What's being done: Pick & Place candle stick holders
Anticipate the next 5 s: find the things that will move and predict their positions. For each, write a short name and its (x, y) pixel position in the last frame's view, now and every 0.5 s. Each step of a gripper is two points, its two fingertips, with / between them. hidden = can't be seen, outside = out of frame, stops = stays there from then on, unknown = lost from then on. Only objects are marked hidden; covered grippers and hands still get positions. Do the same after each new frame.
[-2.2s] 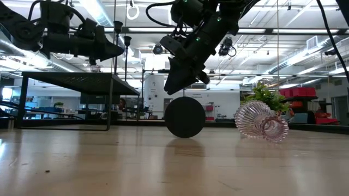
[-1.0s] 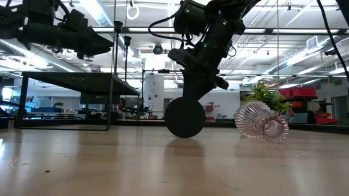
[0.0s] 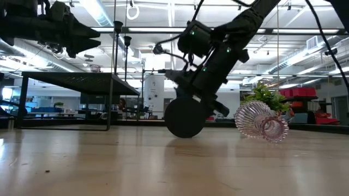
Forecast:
black metal candlestick holder: (185, 118) (191, 119) (184, 82) (177, 45) (165, 14) (150, 4) (128, 3) (121, 5) (123, 8) (110, 14) (112, 27)
robot's left gripper: (101, 43)/(101, 35) (101, 47)/(99, 38) (99, 47)/(96, 36) (99, 47)/(95, 35) (100, 39)/(93, 26) (100, 38)/(93, 24) (101, 35)/(95, 22) (101, 35)/(95, 22) (101, 27)/(94, 14) (102, 28)/(96, 15) (102, 29)/(98, 17)
robot's right gripper: (173, 122)/(185, 128) (174, 128)/(181, 131) (176, 127)/(176, 127) (162, 59)/(162, 59) outside outside outside outside outside outside (108, 17)/(108, 17)

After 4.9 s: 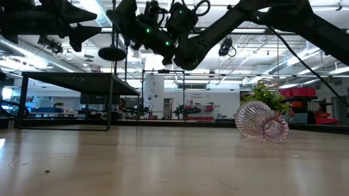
black metal candlestick holder: (113, 27) (110, 31) (106, 35) (103, 38) (101, 41) (101, 42) (102, 42) (105, 42) (107, 41) (105, 42) (100, 42)
robot's left gripper: (102, 29)/(97, 16) (102, 30)/(99, 18) (102, 30)/(99, 19) (102, 30)/(99, 18) (103, 31)/(99, 20) (103, 33)/(99, 22) (103, 33)/(100, 22) (103, 33)/(100, 22) (93, 32)/(94, 24) (91, 34)/(93, 25) (92, 31)/(93, 22)
robot's right gripper: (109, 10)/(109, 10) (107, 17)/(107, 17) (101, 21)/(101, 21) (97, 31)/(97, 31) (95, 40)/(95, 40) (96, 41)/(96, 41) (97, 42)/(97, 42) (100, 36)/(100, 36) (104, 38)/(104, 38) (101, 30)/(101, 30) (88, 36)/(88, 36)

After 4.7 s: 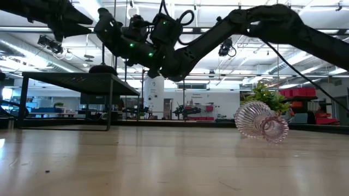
robot's right gripper: (100, 34)/(100, 34) (87, 33)/(87, 33) (84, 30)/(84, 30) (92, 39)/(93, 41) (87, 38)/(90, 42) (84, 31)/(87, 34) (79, 29)/(88, 37) (80, 24)/(89, 33) (80, 26)/(90, 34) (84, 31)/(95, 38) (109, 39)/(118, 43)

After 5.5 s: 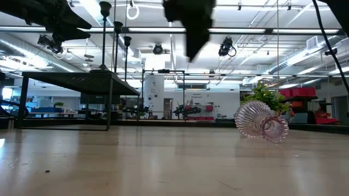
pink ribbed glass candle holder: (261, 121) (261, 121) (261, 121) (257, 121) (238, 121) (211, 120) (202, 120) (206, 120) (214, 120) (212, 119) (210, 119)
robot's right gripper: (183, 56)/(187, 61) (246, 70)/(243, 70) (307, 101)/(296, 93) (327, 134)/(312, 126) (259, 136)/(256, 131) (258, 136)/(254, 131) (230, 132)/(242, 130) (190, 87)/(211, 96) (206, 124)/(229, 128) (192, 108)/(214, 115) (202, 96)/(199, 94)

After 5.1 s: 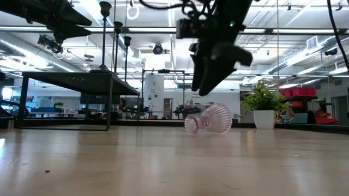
pink ribbed glass candle holder: (209, 119) (199, 119) (188, 119) (181, 119) (175, 119) (167, 119) (155, 118) (144, 117) stops
robot's right gripper: (202, 97)/(196, 92) (193, 115)/(183, 107) (192, 135)/(181, 125) (178, 114)/(172, 105) (199, 112)/(195, 104) (172, 106)/(180, 108) (162, 117)/(173, 120) (153, 132)/(166, 136) (154, 124)/(166, 128) (174, 122)/(174, 122) (151, 92)/(152, 92)

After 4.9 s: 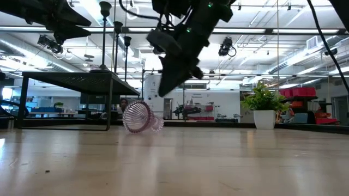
pink ribbed glass candle holder: (142, 117) (141, 117) (146, 117) (153, 117) stops
robot's left gripper: (92, 34)/(91, 25) (87, 35)/(84, 20) (81, 32)/(76, 18) (93, 21)/(86, 4) (118, 29)/(118, 15) (156, 51)/(161, 40) (168, 66)/(176, 58) (167, 90)/(177, 84) (167, 99)/(176, 92) (166, 113)/(176, 107) (160, 116)/(170, 110)
robot's right gripper: (161, 96)/(162, 96) (159, 96)/(160, 97) (183, 102)/(184, 102) (192, 99)/(193, 99) (213, 75)/(214, 74) (232, 53)/(232, 53) (244, 45)/(244, 44) (246, 40)/(247, 40) (247, 38)/(247, 37) (247, 39)/(248, 38) (252, 46)/(252, 45)

